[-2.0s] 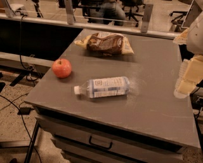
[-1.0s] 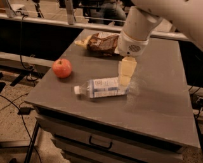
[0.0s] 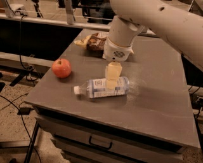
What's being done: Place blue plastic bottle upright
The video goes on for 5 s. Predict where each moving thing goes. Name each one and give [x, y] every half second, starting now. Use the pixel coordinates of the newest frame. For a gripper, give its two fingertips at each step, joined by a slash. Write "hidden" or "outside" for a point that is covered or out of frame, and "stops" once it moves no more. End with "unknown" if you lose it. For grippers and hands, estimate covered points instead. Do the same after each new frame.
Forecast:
clear plastic bottle with blue and white label: [104, 88] [104, 88] [104, 88] [104, 88] [104, 88] [104, 88] [104, 88] [108, 83] [121, 71] [123, 69] [126, 64]
robot gripper: [110, 91]/[106, 58] [106, 95]/[102, 60] [101, 98]/[98, 63] [97, 101]/[95, 65] [95, 103]/[92, 67] [94, 104]/[91, 70] [93, 99]/[91, 78] [95, 93]/[94, 75] [108, 81]/[107, 64] [109, 79]/[108, 62] [112, 73]/[110, 56]

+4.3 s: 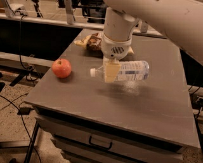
clear plastic bottle with blue and white label: [122, 71] [125, 66] [130, 60] [133, 55] [133, 53] [133, 54] [133, 55] [132, 56] [130, 58] [128, 60] [127, 59]
robot gripper: [108, 81]/[107, 64] [111, 75]/[109, 58] [117, 68]/[114, 51] [123, 61]/[119, 44] [125, 58]/[121, 40] [127, 58]/[123, 41] [129, 57]/[125, 41] [130, 57]/[126, 41] [128, 58]/[125, 43] [127, 59]/[124, 44] [126, 58]/[123, 44]

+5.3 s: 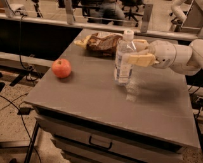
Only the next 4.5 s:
clear plastic bottle with blue and white label: [125, 59] [123, 56] [124, 53] [125, 52] [127, 53] [128, 53] stops
robot gripper: [125, 58]/[121, 43] [123, 56]/[120, 41] [122, 53]/[121, 39] [121, 52]/[121, 38] [123, 52]/[123, 39] [124, 54]/[125, 38] [123, 60]/[127, 36] [130, 64]/[136, 27] [139, 59]/[147, 18] [146, 56]/[154, 13]

